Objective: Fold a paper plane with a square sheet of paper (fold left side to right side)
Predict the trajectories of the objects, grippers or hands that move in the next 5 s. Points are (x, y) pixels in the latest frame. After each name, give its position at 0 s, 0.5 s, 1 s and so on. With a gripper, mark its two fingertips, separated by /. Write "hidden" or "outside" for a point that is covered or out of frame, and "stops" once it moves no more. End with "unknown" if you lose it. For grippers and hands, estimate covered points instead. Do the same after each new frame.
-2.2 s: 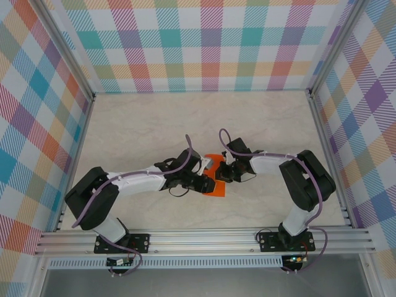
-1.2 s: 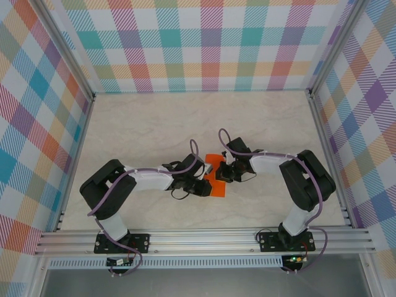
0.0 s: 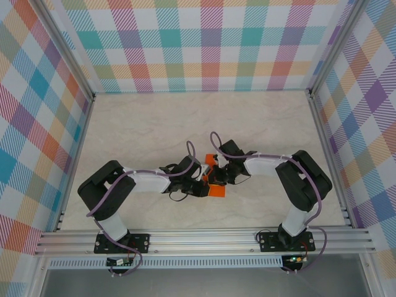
robot's left gripper: (208, 192)/(208, 192) (208, 192)/(208, 192) (208, 192)/(208, 192) (205, 191)/(205, 191) (205, 191)/(205, 191) (205, 191)/(205, 191) (205, 191)/(205, 191) (205, 191)/(205, 191) (203, 191)/(203, 191) (196, 193)/(197, 194) (202, 176)/(210, 176)
robot's right gripper: (209, 184)/(209, 184) (213, 184)/(213, 184) (215, 183)/(215, 183) (215, 183)/(215, 183) (214, 182)/(214, 182) (209, 188)/(209, 188) (215, 183)/(215, 183) (226, 178)/(226, 178) (228, 177)/(228, 177) (226, 173)/(229, 174) (225, 167)/(239, 169)

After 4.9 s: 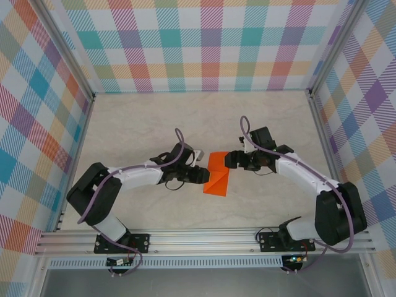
orange sheet of paper: (217, 173) (216, 161) (215, 149) (213, 133) (201, 126) (200, 132) (191, 150) (188, 160) (198, 165) (201, 167) (201, 166)
robot's left gripper: (201, 177)/(208, 178) (197, 174)/(206, 174) (181, 164)/(196, 164) (179, 147)/(191, 146) (190, 139)/(195, 139) (191, 137)/(191, 137) (185, 163)/(185, 163) (189, 164)/(189, 164) (203, 171)/(204, 172) (204, 171)/(216, 173) (181, 163)/(197, 159)
robot's right gripper: (226, 163)/(239, 164) (218, 172)/(228, 177) (213, 171)/(213, 172) (213, 134)/(213, 134) (202, 135)/(202, 135) (204, 136)/(206, 134) (245, 147)/(269, 147) (270, 152)/(298, 155) (276, 157)/(304, 160) (272, 158)/(299, 160) (235, 161)/(257, 160)

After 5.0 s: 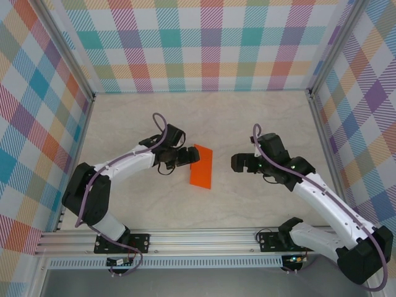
robot's left gripper: (181, 163)/(197, 159) (192, 160)/(202, 156) (195, 157)/(201, 154) (189, 158)/(197, 155) (184, 156)/(193, 153) (203, 146)/(207, 145) (205, 154)/(209, 153) stops
robot's right gripper: (234, 161)/(256, 160) (201, 193)/(218, 178) (189, 199)/(199, 180) (188, 187)/(192, 179) (193, 181)/(193, 181) (195, 178)/(195, 178) (196, 179)/(196, 179) (206, 174)/(206, 174) (210, 171)/(210, 171) stops

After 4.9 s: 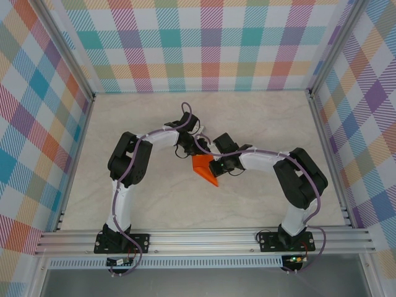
robot's left gripper: (205, 154)/(209, 154) (205, 154)/(209, 154) (203, 151)/(209, 151) (194, 151)/(196, 151) (204, 163)/(206, 162) (202, 170)/(204, 170) stops
robot's right gripper: (212, 170)/(212, 170) (214, 170)/(214, 170) (213, 171)/(213, 171) (213, 171)/(213, 171) (212, 171)/(212, 171) (212, 171)/(212, 171) (211, 171)/(212, 170) (206, 170)/(212, 169) (205, 181)/(210, 181) (207, 183)/(212, 183) (208, 184)/(212, 184)

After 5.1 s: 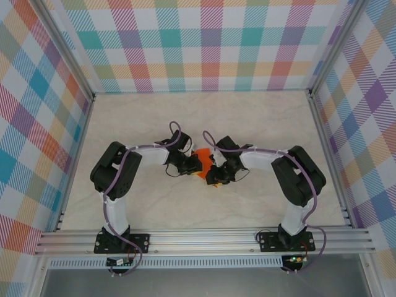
robot's left gripper: (201, 172)/(202, 172) (201, 173)/(202, 172) (201, 173)/(202, 172) (201, 173)/(202, 172) (201, 173)/(202, 172) (202, 172)/(204, 172) (208, 182)/(209, 181) (207, 182)/(208, 181) (200, 174)/(201, 173) (190, 168)/(192, 168) (177, 161)/(184, 158)
robot's right gripper: (208, 184)/(212, 184) (207, 185)/(211, 186) (212, 190)/(217, 191) (211, 183)/(212, 183) (213, 186)/(213, 186) (213, 187)/(213, 187) (213, 187)/(213, 187) (213, 187)/(213, 187) (214, 187)/(214, 187) (212, 185)/(212, 185) (210, 174)/(220, 173)

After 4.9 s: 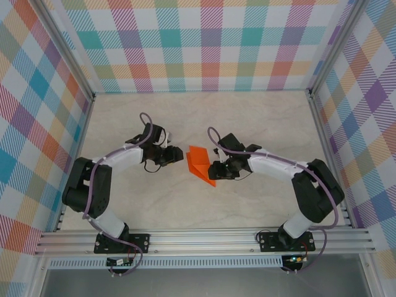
robot's left gripper: (176, 161)/(183, 159) (187, 164)/(194, 160) (192, 157)/(199, 152) (193, 155)/(200, 150) (193, 156)/(200, 151) (188, 155)/(198, 149) (171, 155)/(182, 146) (180, 172)/(186, 167) (191, 171)/(195, 169) (191, 171)/(194, 169) (188, 171)/(193, 168)
robot's right gripper: (211, 177)/(218, 177) (208, 178)/(219, 174) (202, 179)/(211, 172) (202, 178)/(210, 172) (204, 177)/(208, 174) (205, 177)/(207, 176) (203, 179)/(204, 178) (202, 179)/(204, 178) (202, 179)/(204, 179) (202, 181)/(207, 179) (209, 182)/(216, 179)

